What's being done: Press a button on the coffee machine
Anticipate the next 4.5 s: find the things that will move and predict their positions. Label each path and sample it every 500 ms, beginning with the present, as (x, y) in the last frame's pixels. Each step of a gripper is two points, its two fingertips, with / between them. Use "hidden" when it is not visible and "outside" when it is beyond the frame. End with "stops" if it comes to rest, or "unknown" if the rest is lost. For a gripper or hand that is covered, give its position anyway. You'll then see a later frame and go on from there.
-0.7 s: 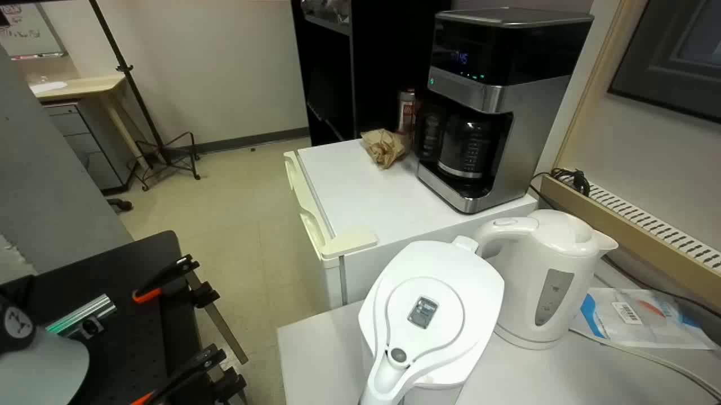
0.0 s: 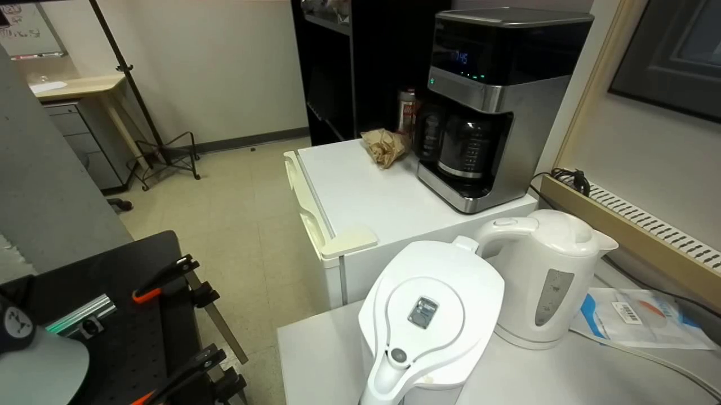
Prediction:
gripper: outside outside/(203, 14) (308, 33)/(283, 48) (375, 46)/(371, 50) (416, 62)/(414, 63) (441, 72)/(439, 73) (458, 78)/(457, 79) (472, 84)/(470, 85) (473, 86)/(471, 87) (456, 84)/(455, 84)

